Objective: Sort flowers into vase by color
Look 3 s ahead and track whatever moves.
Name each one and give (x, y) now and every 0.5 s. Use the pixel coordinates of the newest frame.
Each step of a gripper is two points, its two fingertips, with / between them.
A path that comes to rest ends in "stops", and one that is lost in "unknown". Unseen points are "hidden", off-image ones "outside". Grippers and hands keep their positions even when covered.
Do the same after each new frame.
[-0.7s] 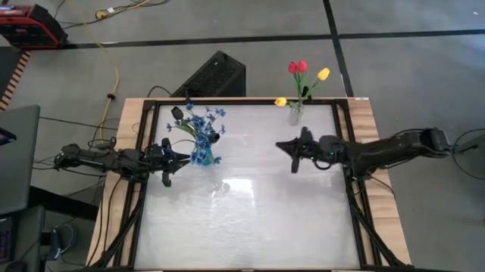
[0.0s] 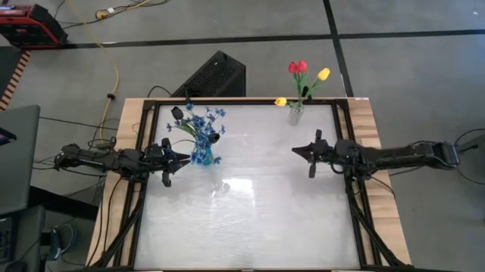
robot's right gripper: (291, 149)/(291, 149) (297, 146)/(297, 145) stops

